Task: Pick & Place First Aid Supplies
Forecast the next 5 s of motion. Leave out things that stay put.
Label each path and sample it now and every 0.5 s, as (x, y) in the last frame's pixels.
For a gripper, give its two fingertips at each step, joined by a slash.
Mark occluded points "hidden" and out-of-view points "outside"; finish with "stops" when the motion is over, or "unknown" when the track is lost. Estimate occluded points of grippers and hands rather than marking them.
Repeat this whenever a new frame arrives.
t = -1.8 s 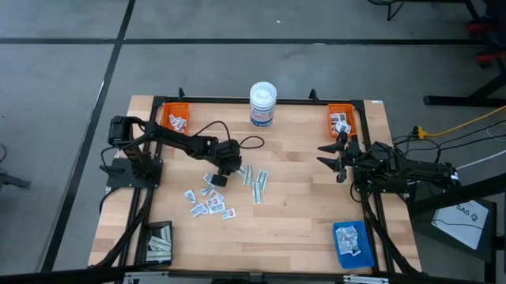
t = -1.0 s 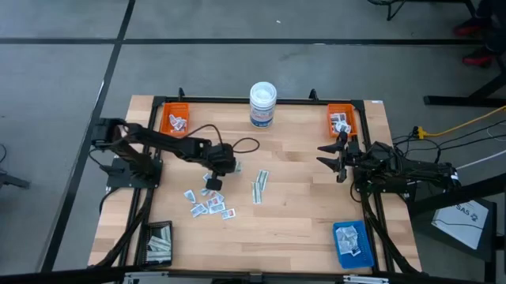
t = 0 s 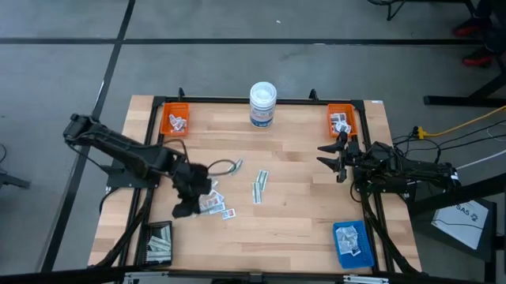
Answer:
long wrapped bandage: (205, 200) hidden hidden hidden (162, 234) (162, 235) stops
robot's left gripper: (199, 214)/(199, 214) (171, 237)/(171, 237) (151, 236)/(151, 236) (145, 239)/(145, 239) (147, 242)/(149, 246) (160, 237)/(161, 242) (185, 220)/(185, 226) (206, 198)/(206, 204) (230, 175)/(230, 181) (234, 159)/(236, 164) (239, 160)/(241, 164)

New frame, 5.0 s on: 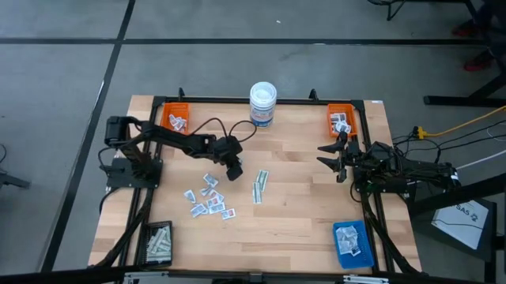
long wrapped bandage: (235, 166) (235, 165) (236, 164) (235, 169) (234, 177) (230, 193) (212, 223) (176, 252) (151, 257) (152, 248) (157, 247)
robot's left gripper: (239, 160)/(241, 164) (238, 159)/(240, 163) (238, 162)/(239, 164) (238, 163)/(238, 163) (240, 171)/(240, 171) (237, 187)/(237, 187) (223, 219)/(223, 219) (180, 255)/(180, 255) (154, 249)/(154, 249) (157, 241)/(157, 242) (174, 243)/(175, 248)

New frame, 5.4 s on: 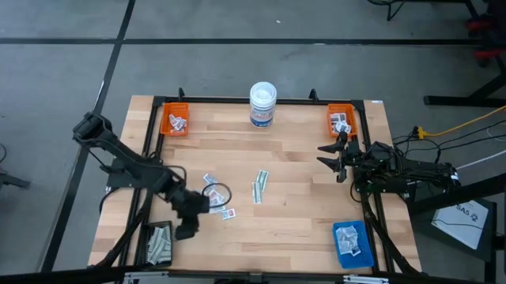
long wrapped bandage: (257, 192) (257, 192) (257, 192) (257, 192) (257, 192) (261, 188) (255, 193) (233, 210) (208, 229) (189, 239) (175, 244)
robot's left gripper: (198, 227)/(198, 231) (222, 194)/(221, 199) (248, 177)/(248, 182) (255, 183)/(255, 187) (254, 183)/(254, 188) (259, 186)/(259, 186) (256, 186)/(256, 186) (244, 195)/(244, 195) (215, 216)/(215, 216) (175, 239)/(175, 239) (154, 234)/(154, 234)

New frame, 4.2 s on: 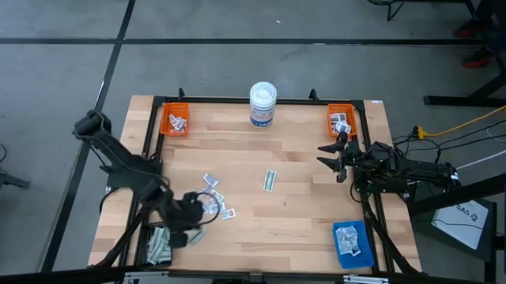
long wrapped bandage: (198, 237) (183, 241) (169, 246) (161, 248) stops
robot's left gripper: (200, 229)/(200, 229) (159, 237)/(159, 237) (153, 232)/(154, 233) (157, 228)/(160, 234) (182, 213)/(184, 220) (234, 181)/(233, 189) (250, 172)/(250, 179) (262, 178)/(260, 184) (268, 185)/(266, 191) (271, 186)/(269, 192) (268, 190)/(268, 190)

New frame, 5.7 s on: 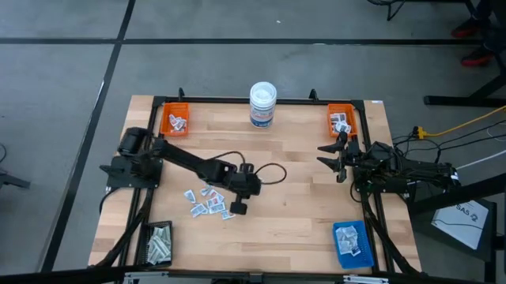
robot's left gripper: (254, 193)/(254, 193) (213, 227)/(213, 227) (159, 258)/(159, 258) (153, 251)/(153, 252) (155, 244)/(155, 245) (156, 238)/(159, 246) (188, 218)/(189, 226) (210, 185)/(212, 193) (207, 176)/(210, 183) (203, 187)/(206, 193) (205, 188)/(206, 192)

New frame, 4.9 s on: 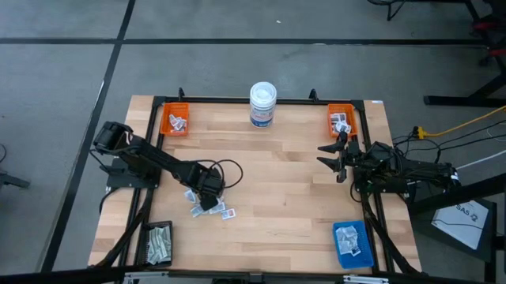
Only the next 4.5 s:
robot's left gripper: (204, 188)/(207, 193) (202, 186)/(203, 186) (209, 180)/(209, 181) (212, 154)/(212, 154) (203, 127)/(203, 127) (180, 118)/(180, 118) (170, 116)/(171, 117) (172, 119)/(176, 122) (191, 127)/(194, 131) (221, 157)/(223, 161)

